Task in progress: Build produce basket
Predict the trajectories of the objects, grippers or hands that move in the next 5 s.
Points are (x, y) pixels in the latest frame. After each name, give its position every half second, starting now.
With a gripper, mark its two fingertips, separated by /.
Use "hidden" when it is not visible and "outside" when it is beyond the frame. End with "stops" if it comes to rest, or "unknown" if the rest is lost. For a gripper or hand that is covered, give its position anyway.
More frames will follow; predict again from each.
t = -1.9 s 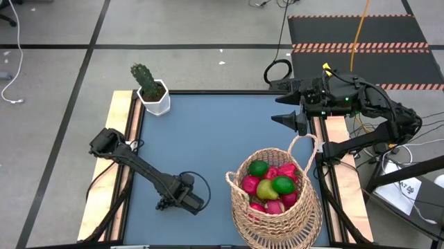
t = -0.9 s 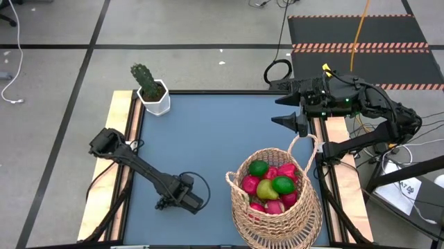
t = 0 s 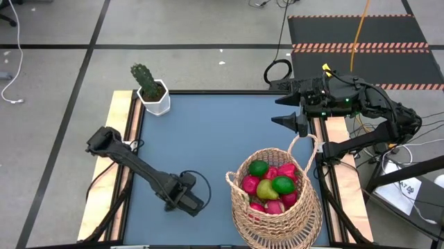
black grape bunch: (175, 201) (182, 174) (198, 156) (187, 139) (190, 127) (194, 112) (182, 97) (171, 100) (161, 119) (148, 139) (146, 140)
robot's left gripper: (185, 199)/(185, 199) (174, 176)/(174, 176) (183, 156)/(183, 156) (186, 132)/(186, 132) (189, 116)/(189, 116) (189, 98)/(189, 98) (173, 78)/(173, 78) (162, 74)/(162, 74) (155, 101)/(155, 101) (141, 126)/(141, 127) (146, 120)/(146, 121)

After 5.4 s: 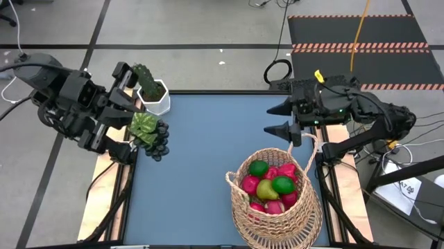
black grape bunch: (150, 136) (162, 137) (183, 123) (214, 114) (221, 84) (230, 86) (238, 87) (246, 96) (255, 116) stops
robot's left gripper: (148, 116)/(148, 116) (162, 116)/(161, 117) (180, 104)/(180, 104) (210, 96)/(210, 97) (217, 71)/(217, 71) (221, 71)/(222, 71) (222, 65)/(222, 65) (247, 81)/(247, 81) (256, 103)/(256, 103) (255, 106)/(255, 106) (256, 102)/(256, 102)
robot's right gripper: (264, 129)/(267, 112) (265, 130)/(267, 113) (283, 125)/(282, 105) (296, 118)/(295, 95) (291, 105)/(296, 85) (287, 105)/(292, 86) (287, 106)/(292, 86) (287, 105)/(292, 85) (281, 106)/(282, 84) (274, 114)/(270, 98) (270, 113)/(268, 101)

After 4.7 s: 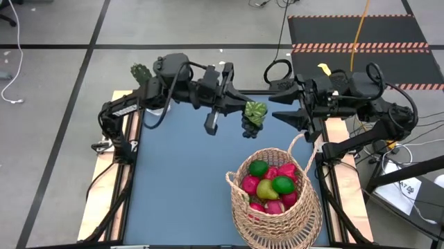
robot's right gripper: (272, 114)/(269, 100) (269, 113)/(267, 102) (263, 110)/(262, 102) (262, 106)/(262, 101) (265, 111)/(262, 98) (266, 117)/(261, 104) (265, 119)/(260, 108) (265, 118)/(258, 102) (260, 114)/(258, 108) (261, 114)/(258, 106) (261, 111)/(258, 104)

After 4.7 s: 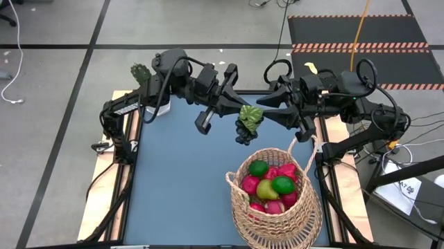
black grape bunch: (249, 124) (249, 125) (250, 125) (262, 121) (268, 133) (272, 150) (276, 167) (257, 174) (268, 187) (262, 194) (262, 199)
robot's left gripper: (252, 109)/(251, 110) (252, 110)/(251, 110) (252, 110)/(251, 111) (258, 93)/(255, 102) (258, 84)/(255, 96) (250, 87)/(251, 96) (238, 100)/(240, 108) (228, 101)/(228, 111) (226, 106)/(225, 118) (225, 114)/(223, 126) (225, 114)/(224, 126)
robot's right gripper: (262, 112)/(257, 102) (260, 109)/(259, 106) (259, 107)/(259, 107) (266, 102)/(266, 102) (268, 104)/(268, 104) (282, 118)/(282, 118) (287, 156)/(287, 156) (272, 167)/(272, 167) (266, 174)/(266, 174) (269, 186)/(269, 186) (262, 192)/(262, 192)

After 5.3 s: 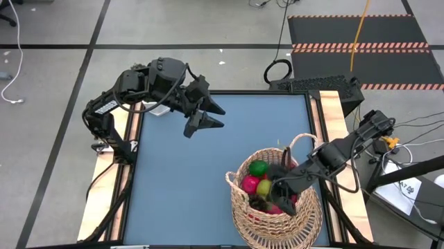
robot's left gripper: (225, 114)/(224, 125) (225, 110)/(225, 122) (224, 103)/(227, 114) (224, 88)/(229, 99) (241, 99)/(241, 101) (247, 114)/(247, 115) (240, 118)/(240, 118) (219, 122)/(219, 123) (216, 120)/(216, 121) (216, 119)/(217, 120) (219, 122)/(219, 123)
robot's right gripper: (266, 199)/(266, 199) (283, 196)/(283, 194) (292, 183)/(291, 175) (302, 161)/(300, 154) (311, 135)/(311, 135) (316, 132)/(316, 132) (304, 137)/(304, 137) (304, 138)/(304, 138) (305, 134)/(305, 134) (299, 141)/(299, 141) (298, 136)/(298, 136)

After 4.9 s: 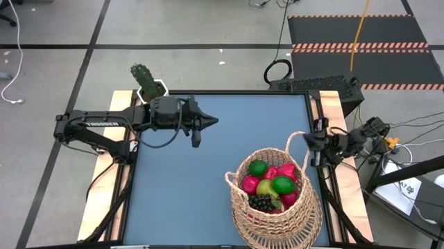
robot's left gripper: (219, 120)/(219, 121) (219, 125)/(219, 126) (218, 124)/(219, 125) (218, 124)/(219, 125) (219, 125)/(219, 125) (219, 125)/(219, 125) (219, 125)/(219, 126) (219, 123)/(219, 124) (218, 126)/(218, 126) (220, 126)/(220, 126) (218, 130)/(218, 130)
robot's right gripper: (301, 136)/(301, 136) (288, 146)/(288, 146) (282, 160)/(282, 160) (281, 163)/(281, 163) (280, 163)/(280, 163) (281, 150)/(281, 150) (282, 138)/(282, 138) (276, 143)/(276, 143) (274, 150)/(274, 150) (274, 151)/(274, 151) (275, 157)/(275, 157)

